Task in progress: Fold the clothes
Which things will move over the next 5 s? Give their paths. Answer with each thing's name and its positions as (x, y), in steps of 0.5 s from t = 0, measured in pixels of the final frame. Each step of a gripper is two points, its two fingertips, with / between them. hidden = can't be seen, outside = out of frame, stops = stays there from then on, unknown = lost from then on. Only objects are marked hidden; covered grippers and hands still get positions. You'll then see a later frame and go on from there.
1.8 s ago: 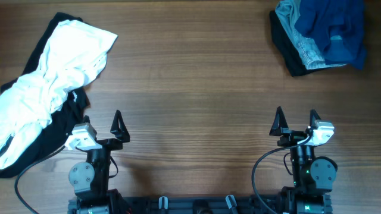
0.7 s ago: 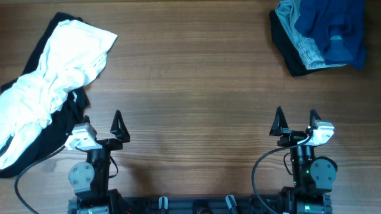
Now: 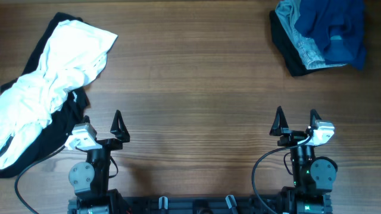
white t-shirt: (48, 84) (48, 84) (48, 84) (48, 84) (48, 84) (56, 78) (69, 70) (111, 60) (164, 67) (183, 80) (183, 80)
black garment: (39, 104) (39, 104) (39, 104) (39, 104) (39, 104) (40, 103) (42, 102) (44, 100) stops
robot's left gripper: (86, 117)/(116, 112) (86, 117)/(115, 111) (80, 113)/(112, 107) (64, 90)/(97, 78) (28, 101)/(51, 88) (36, 93)/(50, 89) (52, 76)/(52, 76) (112, 43)/(112, 43) (185, 28)/(185, 28) (125, 41)/(150, 43) (141, 77)/(160, 80)
robot's right gripper: (280, 107)/(311, 110) (276, 107)/(308, 105) (277, 85)/(311, 80) (268, 39)/(297, 33) (258, 45)/(280, 42) (256, 49)/(275, 47) (259, 46)/(273, 44) (262, 42)/(275, 41) (286, 41)/(301, 43) (282, 48)/(299, 52) (281, 52)/(297, 55)

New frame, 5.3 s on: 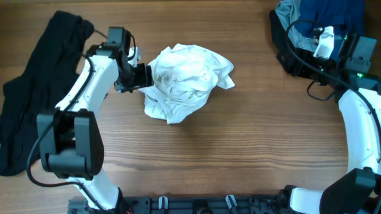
white t-shirt: (183, 80) (183, 80) (167, 56) (158, 52) (152, 54) (150, 53) (156, 48) (169, 46) (192, 60) (198, 82) (178, 88)
robot's left gripper: (131, 85)/(150, 82) (133, 86)/(145, 81) (126, 24)/(126, 24) outside outside outside outside outside (111, 14)/(111, 14) (92, 35)/(92, 35) (110, 14)/(110, 14)
robot's right gripper: (278, 55)/(294, 59) (278, 55)/(294, 59) (279, 52)/(295, 55) (244, 53)/(259, 50) (173, 70)/(189, 57) (163, 63)/(180, 52) (168, 59)/(169, 59) (245, 32)/(245, 32) (297, 38)/(297, 38) (345, 32)/(346, 31) (244, 5)/(244, 5)

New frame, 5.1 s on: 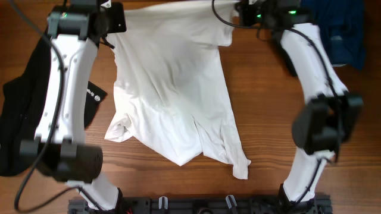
white t-shirt: (174, 89) (169, 93) (165, 97) (163, 98) (163, 98) (163, 97) (164, 95) (166, 95) (166, 95) (166, 94) (169, 84)
robot's left gripper: (109, 18)/(109, 18) (68, 31)/(85, 27) (74, 39)/(107, 33) (93, 33)/(125, 29) (94, 33)/(126, 29) (94, 32)/(126, 28) (98, 10)/(130, 10) (160, 40)/(183, 49) (165, 50)/(182, 61) (172, 55)/(176, 58) (152, 22)/(154, 23)
robot's right gripper: (233, 8)/(234, 8) (194, 26)/(207, 22) (236, 66)/(266, 67) (233, 138)/(252, 140) (232, 151)/(242, 152) (241, 154)/(241, 154) (268, 88)/(268, 88) (263, 87)/(263, 87) (263, 86)/(263, 86) (263, 84)/(263, 84) (262, 78)/(262, 78)

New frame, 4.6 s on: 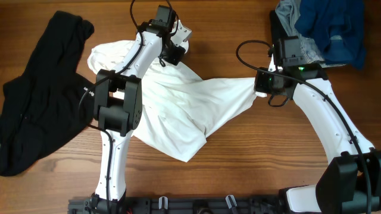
white t-shirt: (166, 94) (170, 81) (168, 88) (166, 93) (166, 93) (167, 85) (169, 60) (170, 69) (177, 98) (186, 79) (189, 85)
robot's left gripper: (174, 56)/(175, 56) (138, 4)/(140, 4) outside (145, 34)/(162, 39) (139, 34)/(156, 40) (145, 39)/(145, 39) outside outside outside outside outside
robot's right gripper: (263, 83)/(263, 83) (262, 78)/(262, 78) (262, 77)/(262, 77) (262, 77)/(262, 77) (262, 77)/(262, 77) (262, 70)/(262, 70) (287, 31)/(288, 31) outside (345, 29)/(346, 29) (276, 14)/(276, 14) (243, 11)/(262, 10)

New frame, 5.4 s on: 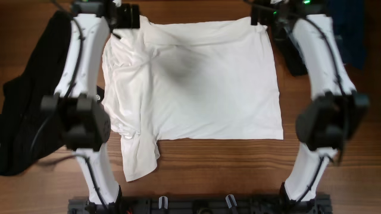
robot's left gripper: (104, 16)/(134, 16) (85, 85)/(114, 76) (96, 92)/(96, 92) (74, 94)/(74, 94) (72, 90)/(94, 74) (101, 101)/(129, 83) (138, 158)/(164, 143) (142, 177)/(163, 162) (153, 162)/(153, 162) (148, 142)/(148, 142) (147, 141)/(147, 141)
robot's right gripper: (251, 14)/(279, 14) (253, 47)/(282, 49) (253, 44)/(281, 47) (253, 45)/(281, 47) (259, 45)/(287, 48) (299, 65)/(330, 88) (280, 86)/(307, 105) (275, 89)/(302, 106) (276, 88)/(300, 102) (263, 131)/(279, 143) (265, 134)/(277, 145)

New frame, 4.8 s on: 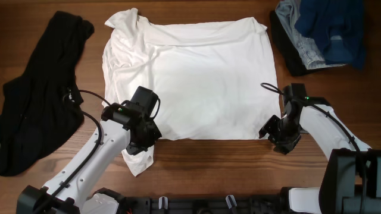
robot's left gripper: (147, 142)/(147, 142) (147, 139)/(147, 139) (138, 131)/(138, 131) (142, 120)/(144, 120) (135, 149)/(161, 139) (133, 149)/(154, 136) (140, 148)/(150, 142) (131, 134)/(131, 134) (96, 126)/(96, 126) (95, 90)/(95, 90) (103, 82)/(103, 82)
robot's right gripper: (262, 138)/(274, 149) (274, 134)/(274, 135) (280, 134)/(280, 134) (278, 122)/(278, 122) (278, 119)/(278, 119) (278, 117)/(278, 117) (277, 116)/(279, 117) (279, 128)/(279, 129) (287, 124)/(287, 124) (282, 101)/(282, 101) (279, 91)/(279, 91)

